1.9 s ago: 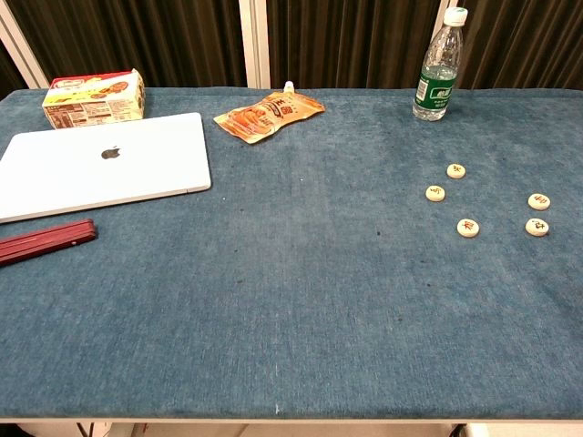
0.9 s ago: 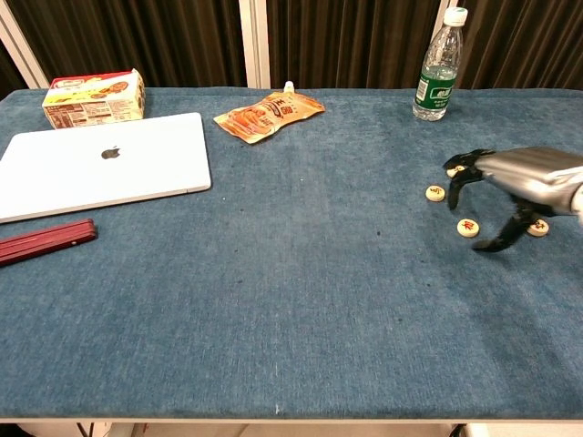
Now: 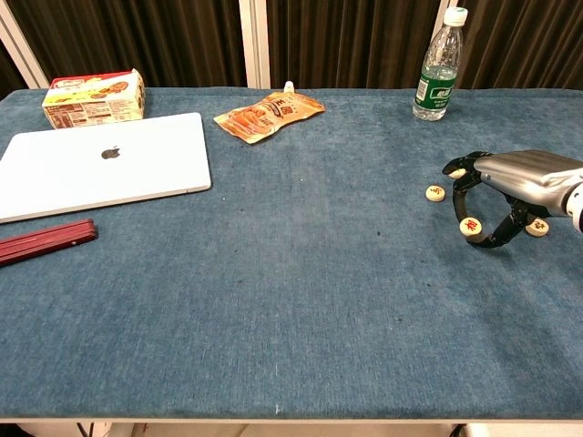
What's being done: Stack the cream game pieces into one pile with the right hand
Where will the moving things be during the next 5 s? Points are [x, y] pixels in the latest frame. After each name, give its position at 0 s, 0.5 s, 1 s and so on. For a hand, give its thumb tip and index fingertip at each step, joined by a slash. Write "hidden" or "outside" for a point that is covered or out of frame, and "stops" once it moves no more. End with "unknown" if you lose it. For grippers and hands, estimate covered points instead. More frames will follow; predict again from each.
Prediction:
cream game piece with red character: [470, 227] [454, 188] [443, 184] [437, 187] stops
cream game piece with dark character: [455, 171] [455, 171] [455, 171] [455, 171] [455, 171] [455, 171] [455, 171] [455, 166] [451, 169] [445, 176] [445, 179]
right robot hand: [468, 239]/[463, 221] [451, 198]/[446, 181] [440, 195]/[436, 178] [436, 198]/[430, 183] [461, 181]/[440, 148] [465, 176]/[455, 156] [459, 178]/[452, 162] [455, 174]/[451, 160] [451, 179]/[445, 163] [445, 186]/[438, 169] [445, 189]/[438, 174]

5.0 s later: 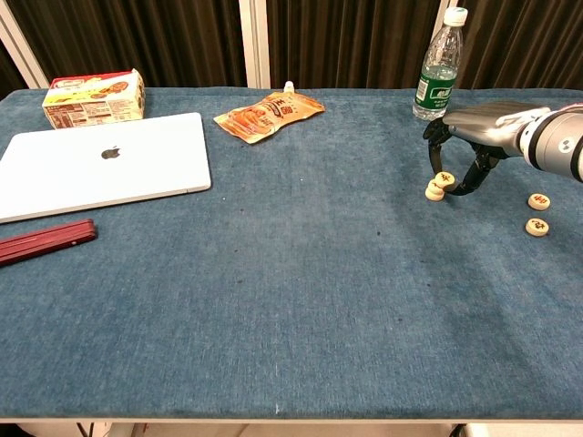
cream game piece with red character: [538, 201] [538, 201] [538, 201] [538, 201] [538, 200] [537, 200] [501, 171] [463, 156] [446, 168] [443, 173] [440, 174]
right robot hand: [445, 189]/[438, 174] [442, 188]/[432, 174] [467, 184]/[449, 163] [549, 197]/[535, 177] [546, 204]/[537, 190] [535, 208]/[528, 194] [498, 180]/[492, 166] [461, 164]/[454, 151] [443, 176]/[436, 164] [441, 180]/[433, 169] [441, 180]/[427, 166]

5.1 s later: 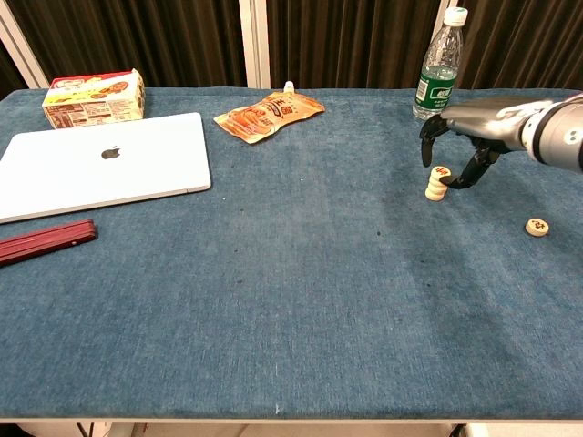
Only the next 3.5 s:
cream game piece with dark character: [537, 227] [537, 227] [537, 227] [537, 227] [537, 217] [496, 171] [457, 165] [447, 169]
right robot hand: [442, 180]/[426, 165] [557, 175]/[532, 134] [562, 239]/[543, 208] [543, 240]/[530, 217] [533, 228]/[525, 212] [489, 179]/[485, 165] [452, 172]/[447, 160] [439, 174]/[432, 161]

